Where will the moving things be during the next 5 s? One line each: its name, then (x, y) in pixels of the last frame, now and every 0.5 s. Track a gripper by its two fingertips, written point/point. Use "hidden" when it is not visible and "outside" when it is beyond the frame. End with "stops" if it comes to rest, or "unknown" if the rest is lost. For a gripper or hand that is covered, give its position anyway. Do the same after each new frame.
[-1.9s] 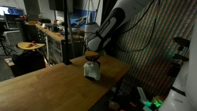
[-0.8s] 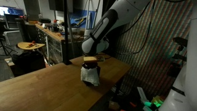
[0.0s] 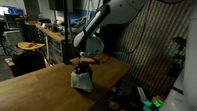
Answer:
gripper: (81, 78)/(81, 78) (86, 70)/(80, 70) (90, 63)/(80, 61) (92, 67)/(81, 65) (91, 72)/(79, 70) (92, 74)/(81, 73) (91, 79)/(80, 79) (90, 79)/(81, 81) (91, 81)/(82, 84) (88, 84)/(83, 86) (86, 85)/(86, 86)

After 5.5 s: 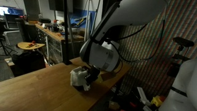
white cloth: (79, 78) (79, 77) (79, 75) (79, 74) (80, 72) (79, 71) (78, 72) (78, 71) (78, 72) (78, 73) (79, 73)
gripper: (88, 85)/(88, 85) (90, 81)/(90, 81) (90, 77)/(90, 77) (88, 70)/(88, 70) (86, 66)/(85, 66) (84, 65)/(83, 65) (82, 66)/(82, 66) (82, 66)/(81, 66) (82, 67)/(81, 67) (82, 70)/(82, 70) (84, 74)/(84, 74)

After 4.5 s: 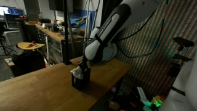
white cloth: (78, 73) (79, 73) (80, 73) (80, 69) (79, 68) (79, 70) (79, 71) (81, 70) (82, 68) (82, 67) (81, 67)
gripper: (83, 70)/(82, 70) (84, 74)/(84, 74) (85, 74)/(84, 74) (83, 65)/(83, 65) (84, 60)/(83, 60) (82, 62)/(82, 62) (81, 65)/(81, 66) (85, 64)/(85, 65) (86, 62)/(85, 62) (84, 61)/(84, 61) (82, 60)/(81, 60)

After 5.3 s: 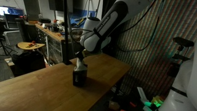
white cloth: (81, 67) (80, 68) (80, 69) (79, 71) (78, 71) (76, 72) (76, 72) (77, 70) (77, 69) stops
gripper: (81, 60)/(81, 60) (80, 63)/(80, 63) (80, 67)/(79, 67) (80, 69)/(79, 69) (79, 73)/(78, 73) (80, 72)/(77, 73) (84, 69)/(76, 73) (86, 68)/(77, 71) (83, 65)/(77, 67) (79, 65)/(79, 65) (79, 66)/(79, 66)

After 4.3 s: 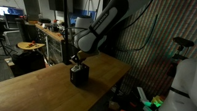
gripper: (80, 64)/(78, 65) (79, 66)/(79, 66) (78, 67)/(78, 67) (76, 64)/(76, 64) (72, 65)/(72, 66) (76, 66)/(69, 68) (80, 64)/(68, 68) (82, 65)/(72, 68) (80, 66)/(73, 69) (77, 67)/(75, 68) (78, 68)/(77, 68)

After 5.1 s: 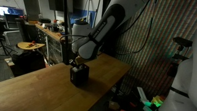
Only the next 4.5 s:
gripper: (78, 68)/(77, 69) (79, 71)/(78, 71) (79, 73)/(78, 73) (80, 73)/(78, 74) (84, 70)/(77, 73) (84, 68)/(76, 71) (80, 67)/(78, 68) stops

